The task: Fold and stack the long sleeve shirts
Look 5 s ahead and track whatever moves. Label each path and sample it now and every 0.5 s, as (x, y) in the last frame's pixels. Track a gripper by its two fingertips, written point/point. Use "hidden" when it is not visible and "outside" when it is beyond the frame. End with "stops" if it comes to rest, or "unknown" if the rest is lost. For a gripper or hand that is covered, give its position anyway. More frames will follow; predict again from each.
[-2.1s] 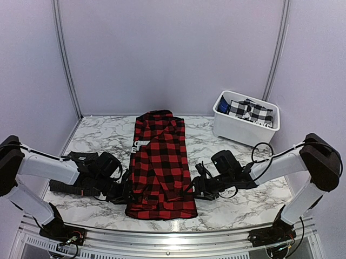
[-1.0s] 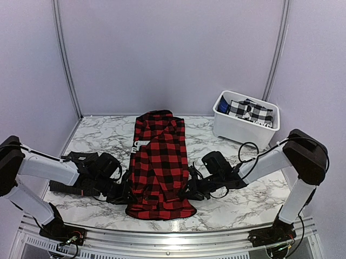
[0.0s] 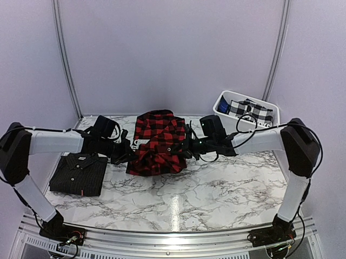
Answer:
red and black plaid shirt: (158, 145) (158, 143) (162, 153) stops
robot's left gripper: (138, 158)/(138, 158) (141, 151)/(141, 151) (147, 170)/(147, 170) (147, 163)/(147, 163) (135, 157)/(146, 151) (131, 158)/(141, 152) (126, 168)/(137, 164) (132, 171)/(140, 168) (140, 163)/(141, 162) (143, 150)/(144, 150) (130, 150)/(141, 145)
robot's right gripper: (171, 152)/(171, 152) (173, 153)/(173, 153) (184, 168)/(184, 168) (182, 161)/(182, 161) (184, 152)/(190, 155) (181, 169)/(191, 167) (187, 179)/(196, 175) (187, 176)/(192, 174) (188, 171)/(188, 171) (183, 144)/(183, 144) (185, 135)/(193, 134)

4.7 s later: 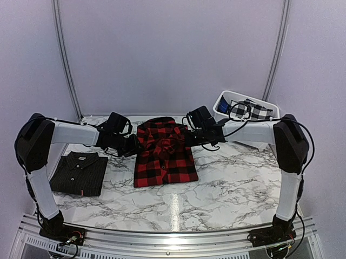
robot's left gripper: (138, 152)/(144, 149) (131, 144)/(138, 141) (143, 149)/(147, 148) (146, 154)/(149, 153) (150, 158)/(153, 157) (158, 161)/(161, 160) (159, 162)/(162, 161) (153, 153)/(156, 152) (138, 148)/(141, 147) stops
robot's right gripper: (186, 140)/(191, 139) (183, 138)/(188, 138) (167, 160)/(169, 160) (162, 147)/(169, 147) (161, 150)/(170, 150) (171, 139)/(182, 139) (179, 145)/(188, 145) (187, 148)/(194, 148) (176, 137)/(186, 137) (158, 139)/(167, 142) (153, 144)/(164, 149)

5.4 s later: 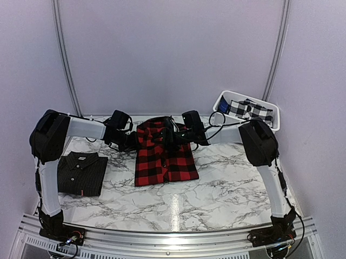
robot's left gripper: (139, 148)/(141, 147) (138, 148)/(141, 147) (137, 148)/(140, 147) (138, 146)/(141, 145) (137, 146)/(141, 145) (129, 149)/(133, 148) (127, 176)/(132, 175) (128, 189)/(133, 187) (130, 190)/(134, 188) (133, 188)/(138, 187) (138, 187)/(142, 186)
robot's right gripper: (152, 141)/(161, 146) (154, 141)/(163, 146) (158, 129)/(169, 133) (149, 141)/(159, 144) (153, 143)/(162, 147) (163, 146)/(171, 149) (163, 178)/(172, 179) (168, 167)/(181, 167) (195, 175)/(204, 175) (199, 179)/(203, 179) (197, 179)/(201, 179)

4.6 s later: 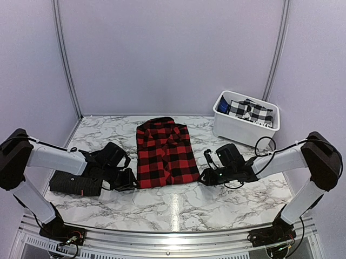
red and black plaid shirt: (165, 155) (165, 155) (165, 156) (164, 157) (160, 151) (163, 152) (171, 164) (176, 168) (178, 166) (180, 164) (183, 165)
robot's left gripper: (135, 188)/(139, 186) (138, 187)/(142, 186) (140, 187)/(140, 187) (132, 185)/(132, 185) (129, 134)/(129, 134) (140, 141)/(140, 141) (142, 163)/(142, 163) (148, 147)/(148, 147) (150, 151)/(150, 151) (154, 144)/(154, 144) (149, 147)/(157, 144)
robot's right gripper: (199, 179)/(203, 179) (197, 179)/(201, 179) (196, 179)/(196, 179) (194, 182)/(194, 182) (181, 132)/(181, 132) (185, 143)/(185, 143) (189, 148)/(189, 148) (201, 143)/(201, 143) (204, 153)/(204, 153) (208, 145)/(208, 145) (211, 152)/(217, 152)

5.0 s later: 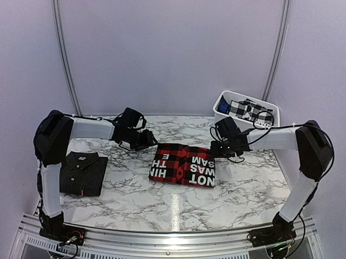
red and black plaid shirt: (183, 165) (183, 165) (184, 166) (184, 166) (184, 166) (184, 166) (184, 166) (184, 166) (185, 167) (181, 168) (163, 168)
robot's left gripper: (148, 146)/(157, 143) (141, 149)/(150, 145) (141, 159)/(150, 156) (144, 171)/(153, 168) (144, 171)/(154, 167) (151, 165)/(160, 161) (153, 166)/(161, 165) (153, 167)/(161, 165) (158, 168)/(162, 167) (152, 172)/(152, 172) (134, 171)/(134, 171)
robot's right gripper: (211, 152)/(217, 152) (186, 158)/(193, 157) (191, 172)/(201, 171) (200, 153)/(210, 153) (210, 157)/(219, 157) (211, 152)/(220, 152) (197, 149)/(207, 148) (181, 166)/(190, 164) (181, 167)/(193, 164) (188, 155)/(202, 152) (189, 168)/(199, 165)

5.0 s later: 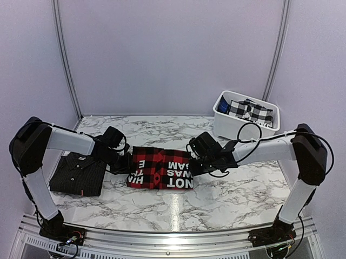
red and black plaid shirt: (161, 168) (158, 168) (151, 165) (137, 160) (127, 152) (139, 144) (172, 145) (172, 145) (172, 145) (172, 150) (171, 158)
robot's left gripper: (134, 171)/(134, 171) (132, 171)/(132, 171) (127, 167)/(127, 167) (111, 155)/(111, 155) (102, 146)/(102, 146) (153, 112)/(155, 111) (176, 146)/(190, 144) (137, 151)/(148, 149) (143, 150)/(151, 149) (149, 156)/(149, 156) (140, 186)/(145, 184)
robot's right gripper: (189, 168)/(198, 166) (188, 175)/(195, 173) (186, 176)/(193, 174) (180, 162)/(188, 161) (180, 164)/(187, 162) (188, 151)/(196, 150) (199, 149)/(209, 148) (197, 159)/(204, 159) (195, 161)/(201, 161) (198, 162)/(198, 162) (199, 192)/(202, 191)

